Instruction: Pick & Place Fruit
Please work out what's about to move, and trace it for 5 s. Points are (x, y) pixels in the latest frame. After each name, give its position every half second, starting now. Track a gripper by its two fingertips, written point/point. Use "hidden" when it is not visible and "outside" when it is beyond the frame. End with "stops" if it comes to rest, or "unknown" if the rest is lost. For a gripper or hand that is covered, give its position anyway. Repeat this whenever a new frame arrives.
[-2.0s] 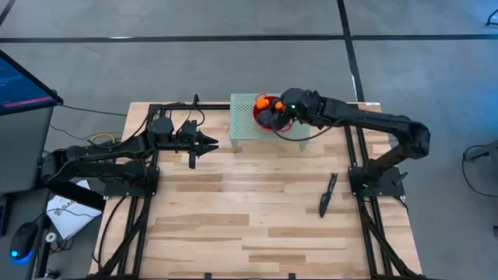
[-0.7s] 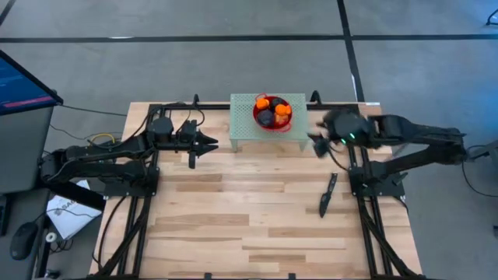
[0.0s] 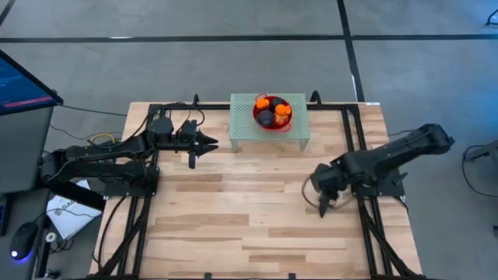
black knife: (328, 194) (328, 194) (328, 194) (320, 191) (313, 188) (303, 146) (301, 122) (293, 117) stops
robot's right gripper: (329, 194)/(334, 185) (322, 181)/(337, 181) (324, 183)/(334, 185) (326, 183)/(330, 184) (318, 178)/(323, 179) (303, 138)/(308, 139) (302, 112)/(307, 114) (294, 106)/(299, 108) (290, 103)/(295, 106) (302, 99)/(313, 101) (338, 115)/(342, 114)

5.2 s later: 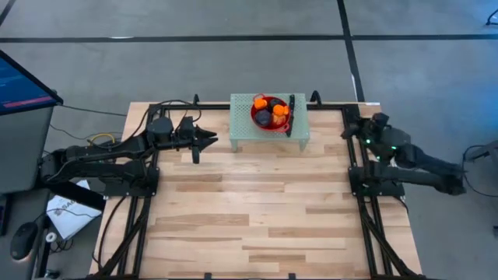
robot's left gripper: (217, 134)/(218, 138) (217, 131)/(218, 134) (217, 130)/(218, 133) (204, 125)/(204, 125) (198, 140)/(198, 140) (201, 147)/(201, 147) (196, 156)/(196, 156) (196, 162)/(196, 162) (199, 164)/(199, 165) stops
robot's right gripper: (348, 111)/(348, 111) (321, 148)/(321, 148) (320, 173)/(320, 173) (318, 169)/(318, 169) (316, 166)/(316, 166) (316, 166)/(316, 166) (316, 166)/(316, 166) (316, 166)/(316, 166) (316, 166)/(316, 166) (313, 171)/(313, 171) (314, 175)/(314, 175)

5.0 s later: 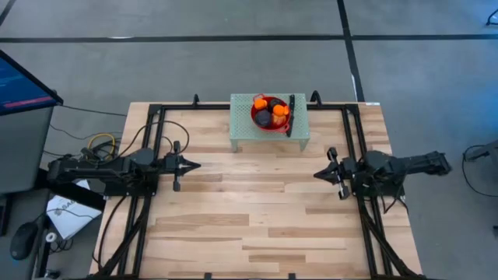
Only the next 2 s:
robot's left gripper: (201, 166)/(201, 166) (201, 166)/(201, 166) (201, 168)/(201, 168) (197, 186)/(197, 187) (194, 156)/(194, 156)

